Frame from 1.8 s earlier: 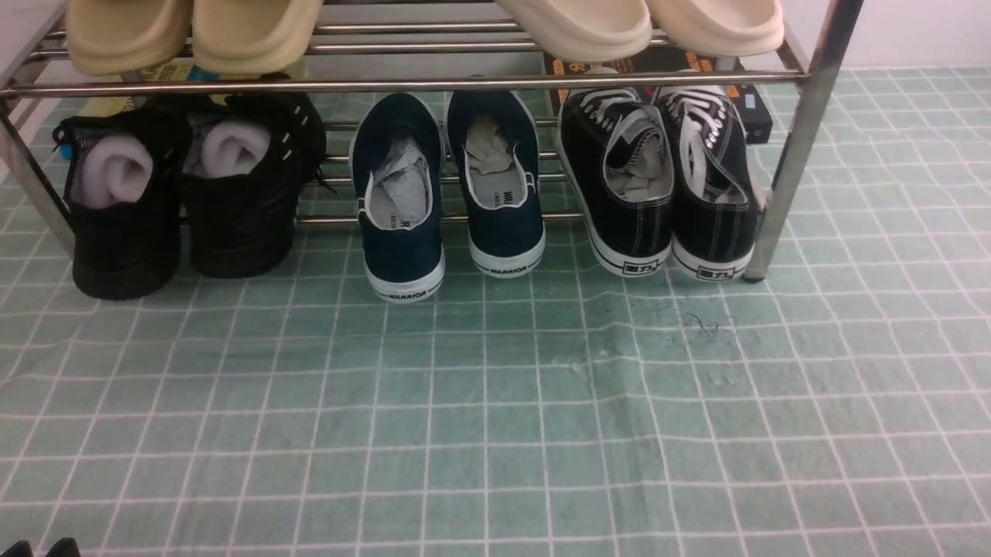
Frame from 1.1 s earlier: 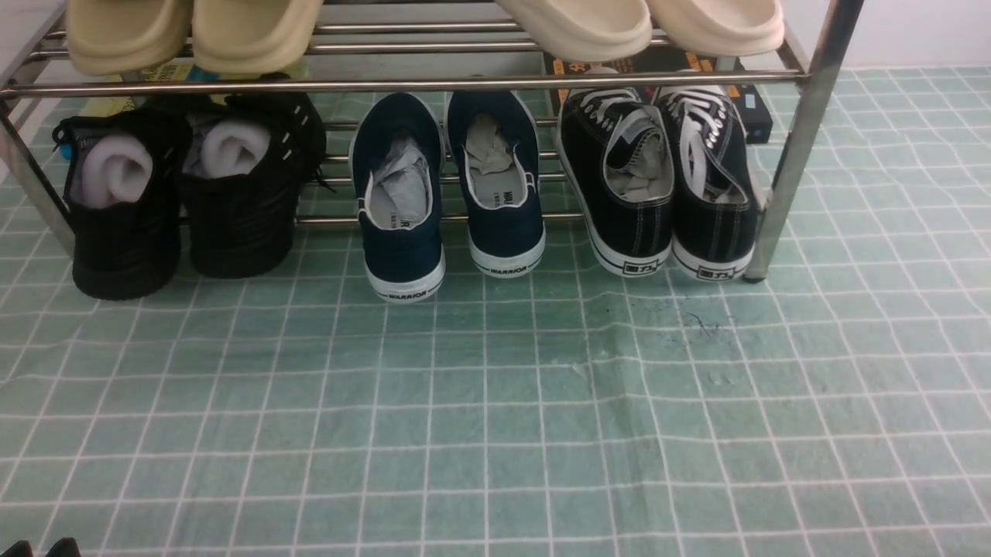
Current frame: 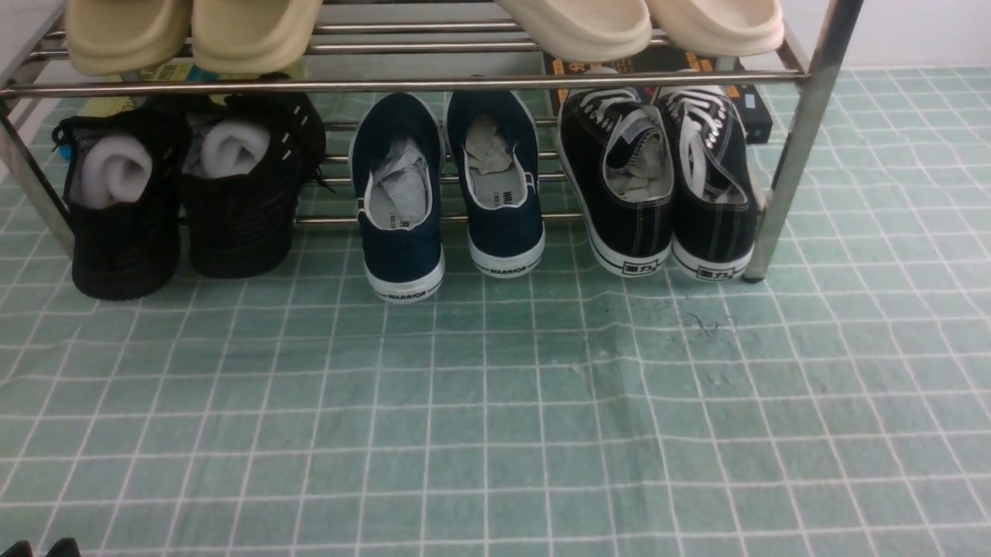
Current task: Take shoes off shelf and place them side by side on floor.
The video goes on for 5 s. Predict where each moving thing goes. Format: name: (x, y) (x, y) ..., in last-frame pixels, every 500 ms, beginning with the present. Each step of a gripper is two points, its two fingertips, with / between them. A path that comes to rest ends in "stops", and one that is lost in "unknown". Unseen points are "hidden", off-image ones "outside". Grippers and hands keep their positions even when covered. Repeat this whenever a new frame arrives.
black lace-up canvas sneaker: (616, 175) (616, 175) (616, 175) (616, 175) (616, 171) (616, 164) (625, 162) (652, 190) (728, 364) (649, 470) (627, 424)
robot's right gripper: outside (718, 346)/(720, 347) (609, 219)/(618, 217) (588, 205)/(639, 184) (590, 229)/(623, 213) (600, 215)/(602, 214) (591, 174)/(594, 173) (629, 209)/(633, 209) (712, 391)/(717, 390) outside (562, 486)/(569, 483)

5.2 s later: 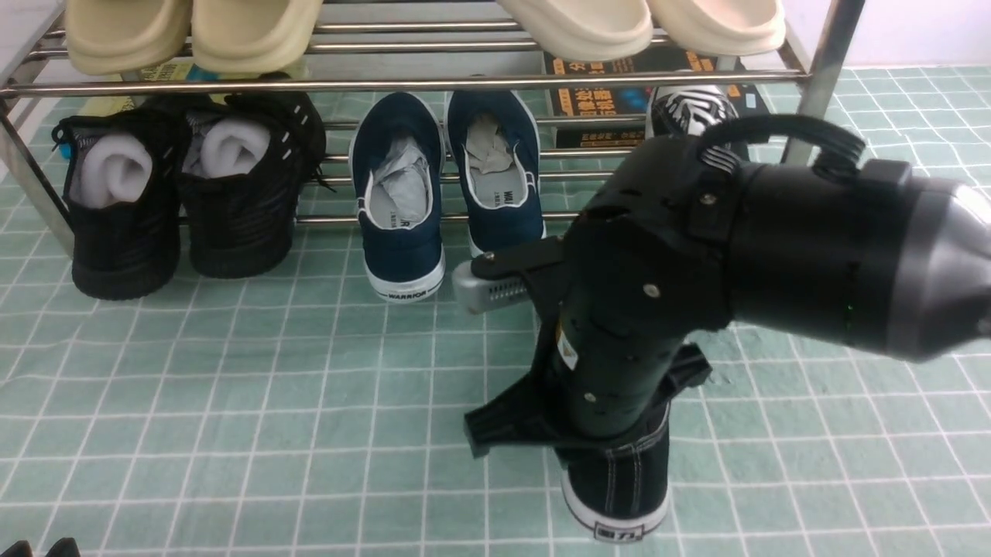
black lace-up canvas sneaker: (711, 179) (711, 179) (711, 179) (711, 179) (711, 181) (713, 186) (741, 228) (804, 331) (797, 347) (790, 356) (774, 379)
robot's right gripper: (565, 457)/(572, 455) (587, 439)/(597, 436) (564, 407)/(610, 387) (679, 202)/(679, 202) (691, 201)/(719, 191) (679, 202)/(712, 189) (719, 218)/(721, 218) (835, 374)/(837, 373) (803, 392)/(806, 391) (804, 347)/(808, 346) (753, 401)/(758, 400)

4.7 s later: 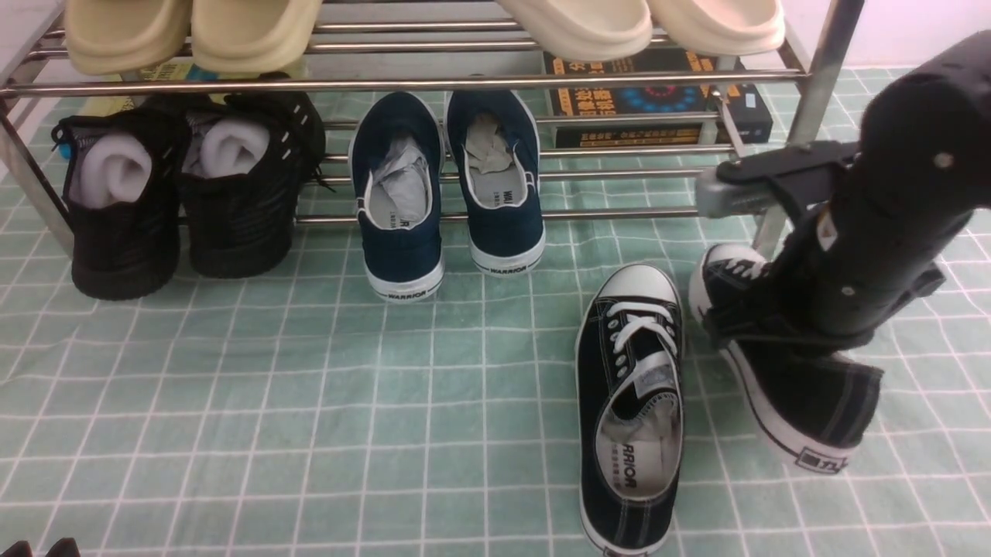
black lace-up canvas sneaker: (787, 359) (765, 393) (753, 398) stops
robot's right gripper: (778, 363)/(782, 362) (742, 424)/(749, 423) (696, 388)/(733, 379) (989, 337)/outside outside (964, 501)/(965, 500) (972, 512)/(974, 511) outside outside stops

